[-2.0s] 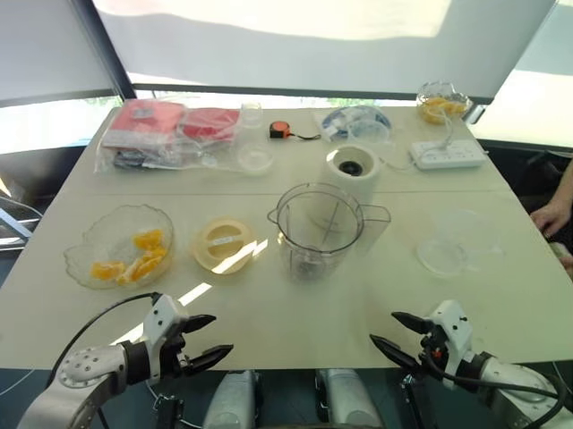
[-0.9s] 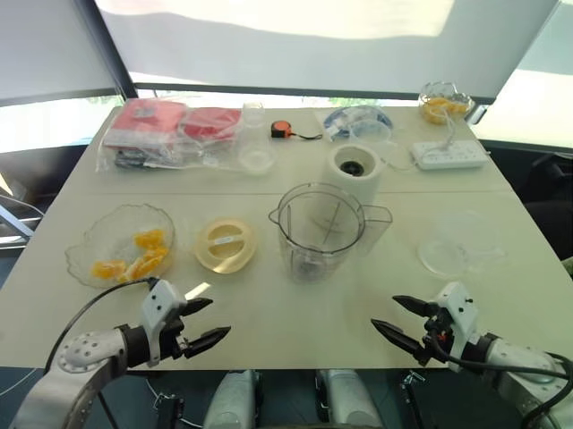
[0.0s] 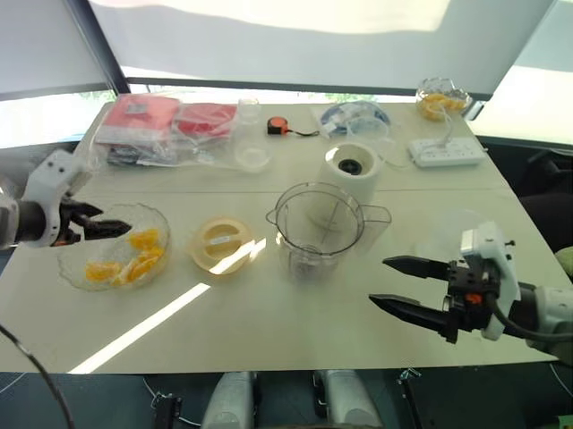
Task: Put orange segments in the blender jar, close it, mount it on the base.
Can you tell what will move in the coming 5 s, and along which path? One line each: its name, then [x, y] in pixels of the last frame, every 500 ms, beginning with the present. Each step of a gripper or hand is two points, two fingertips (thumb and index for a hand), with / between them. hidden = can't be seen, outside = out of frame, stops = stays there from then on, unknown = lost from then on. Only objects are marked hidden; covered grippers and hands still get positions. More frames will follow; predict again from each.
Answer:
peeled orange segment: [150, 237] [150, 237] [150, 237] [150, 237] [150, 237] [157, 232] [158, 223] [141, 209] [131, 185] [230, 184] [322, 191]
left gripper: [104, 212]/[132, 227] [125, 227]/[134, 259] [131, 224]/[137, 256] [142, 224]/[150, 252] [152, 225]/[161, 248] [149, 235]/[153, 242] [148, 227]/[152, 233] [133, 210]/[138, 217] [126, 186]/[132, 192] [230, 175]/[234, 181] [321, 173]/[323, 180]
right gripper: [382, 261]/[368, 296] [375, 260]/[359, 292] [374, 264]/[357, 294] [371, 263]/[353, 293] [370, 261]/[350, 290] [369, 257]/[349, 287] [366, 256]/[346, 285] [379, 260]/[358, 286] [398, 262]/[377, 284] [408, 257]/[383, 276] [420, 242]/[389, 259]
human hand: outside [565, 238]/[561, 229] outside outside [562, 233]/[555, 240] [560, 213]/[541, 209] outside outside outside outside [560, 220]/[553, 219]

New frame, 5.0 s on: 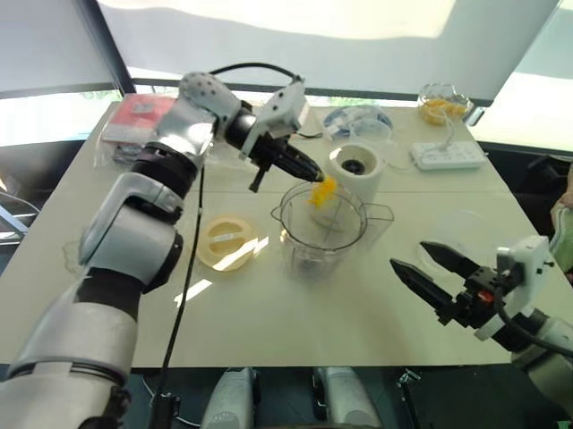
peeled orange segment: [322, 191] [313, 223] [301, 253] [298, 259] stops
clear plastic measuring cup: [457, 242] [457, 242] [457, 242] [457, 242] [457, 242] [457, 242] [457, 242] [457, 242] [458, 242] [459, 240] [466, 193]
left gripper: [321, 173]/[323, 180] [326, 179]/[320, 194] [332, 137]/[325, 171] [302, 143]/[304, 173] [288, 167]/[294, 198] [287, 185]/[294, 221] [278, 189]/[285, 224] [275, 187]/[282, 221] [272, 186]/[279, 221] [267, 186]/[275, 221] [266, 185]/[273, 220]
right gripper: [420, 242]/[389, 259] [419, 241]/[389, 258] [415, 247]/[385, 264] [437, 242]/[401, 253] [487, 258]/[449, 260] [533, 278]/[496, 274] [523, 273]/[485, 271] [515, 268]/[477, 264] [507, 259]/[478, 257] [498, 249]/[483, 251] [504, 199]/[495, 201]
human hand: [560, 220]/[553, 219] outside [552, 239]/[544, 230] [552, 239]/[540, 232] outside outside [571, 231]/[565, 219] [568, 226]/[561, 217] outside outside outside

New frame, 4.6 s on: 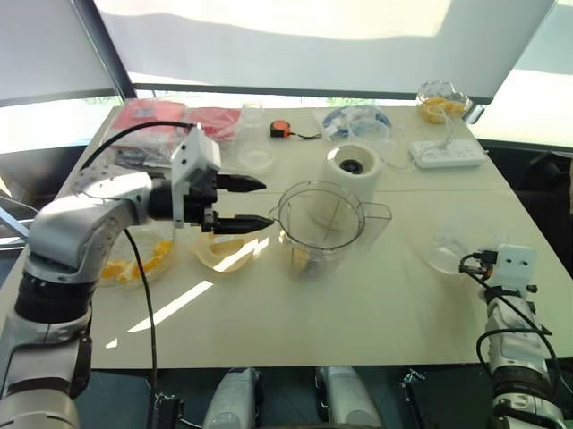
clear plastic measuring cup: [462, 239] [467, 181] [473, 123] [417, 136] [373, 150] [366, 154] [362, 152] [385, 158] [445, 177] [505, 196] [514, 213]
left gripper: [267, 187]/[275, 222] [265, 185]/[273, 220] [264, 183]/[271, 218] [262, 182]/[270, 217] [260, 181]/[269, 215] [261, 180]/[270, 214] [263, 178]/[272, 212] [267, 175]/[277, 209] [273, 168]/[284, 202] [279, 162]/[291, 196] [284, 160]/[296, 194]
right gripper: [497, 248]/[488, 249] [505, 187]/[497, 189] [514, 126]/[506, 130] [463, 113]/[455, 118] [415, 103]/[406, 110] [398, 95]/[396, 104] [392, 87]/[391, 93] [415, 103]/[412, 109] [475, 151]/[470, 155] [535, 199]/[528, 201] [537, 224]/[529, 224]

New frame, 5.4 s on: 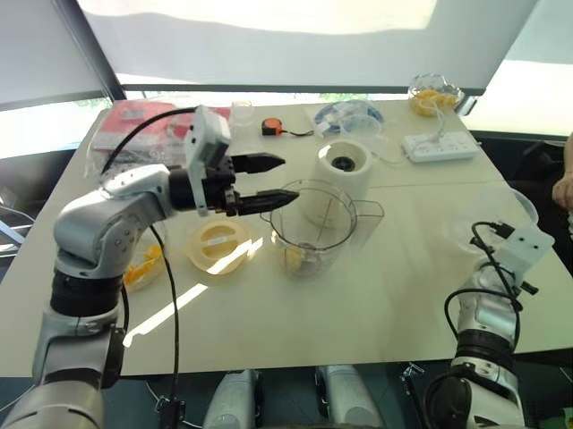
clear plastic measuring cup: [492, 221] [466, 220] [466, 219] [466, 219] [474, 225] stops
pale yellow blender lid: [225, 244] [225, 244] [225, 244] [225, 244] [225, 244] [225, 244] [226, 244] [232, 229] [258, 164] [331, 120] [327, 172]
left gripper: [286, 161]/[300, 194] [286, 161]/[301, 193] [286, 161]/[301, 192] [263, 156]/[277, 187] [231, 185]/[235, 214] [233, 219]/[233, 241] [232, 229]/[232, 250] [237, 219]/[239, 228] [262, 152]/[265, 164] [333, 101]/[336, 122] [334, 157]/[331, 175]
right gripper: [513, 228]/[505, 227] [495, 227]/[484, 226] [509, 241]/[471, 234] [514, 250]/[471, 240] [493, 261]/[435, 265] [448, 276]/[405, 296] [438, 253]/[400, 274] [427, 260]/[392, 284] [417, 266]/[383, 293] [409, 261]/[374, 287] [401, 263]/[365, 284]
human hand: [567, 209]/[554, 199] [568, 207]/[555, 198] [571, 202]/[565, 195] [570, 203]/[563, 196] outside [570, 215]/[563, 207] [569, 224]/[558, 211] [569, 227]/[560, 215] [571, 224]/[565, 217] [571, 223]/[565, 216] outside

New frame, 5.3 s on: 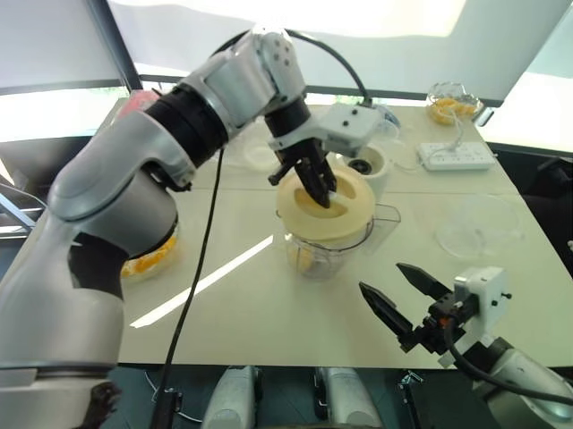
peeled orange segment: [298, 259] [298, 259] [298, 259] [298, 259] [299, 261] [299, 262] [303, 263] [303, 262] [304, 260] [316, 251] [359, 195]
pale yellow blender lid: [325, 203] [327, 212] [322, 215] [316, 217] [318, 218] [321, 219] [326, 220] [325, 215] [326, 214] [350, 206] [427, 121]
clear blender jar: [320, 231] [320, 231] [320, 231] [320, 231] [321, 233] [322, 234] [327, 236] [326, 233] [327, 232] [349, 221] [410, 159]
left gripper: [335, 191]/[328, 207] [336, 198]/[330, 213] [330, 201]/[327, 216] [324, 206]/[323, 220] [326, 207]/[326, 220] [328, 209]/[328, 221] [334, 211]/[334, 221] [330, 199]/[337, 219] [315, 133]/[333, 161] [289, 97]/[310, 125] [274, 177]/[289, 204]
right gripper: [396, 264]/[359, 282] [393, 257]/[356, 274] [391, 249]/[355, 264] [393, 240]/[357, 252] [383, 233]/[355, 244] [374, 227]/[354, 237] [369, 226]/[358, 233] [368, 223]/[358, 230] [372, 222]/[362, 228] [399, 217]/[389, 226] [469, 161]/[459, 171]

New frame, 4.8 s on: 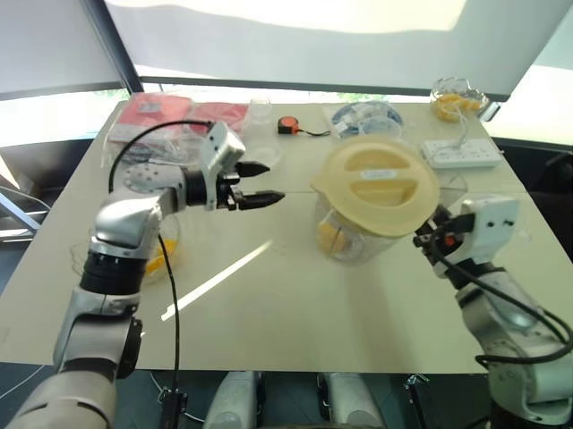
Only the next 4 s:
peeled orange segment: [332, 237] [398, 132] [370, 131] [360, 140] [354, 143] [353, 150] [351, 156] stops
pale yellow blender lid: [378, 187] [501, 22] [427, 37] [409, 47] [406, 52] [402, 65] [397, 74] [395, 77] [393, 80]
clear blender jar: [375, 205] [462, 90] [410, 89] [396, 101] [392, 105] [388, 113] [385, 120] [383, 122] [381, 124]
left gripper: [270, 169]/[286, 195] [278, 189]/[295, 217] [278, 196]/[297, 222] [279, 195]/[299, 220] [284, 188]/[306, 215] [281, 192]/[302, 218] [278, 195]/[299, 220] [279, 191]/[300, 216] [280, 188]/[302, 212]
right gripper: [430, 207]/[418, 218] [528, 90]/[519, 100] [459, 86]/[452, 94] [444, 92]/[437, 100] [438, 99]/[432, 107] [435, 108]/[429, 116] [432, 115]/[425, 123] [432, 118]/[424, 126] [432, 122]/[424, 130]

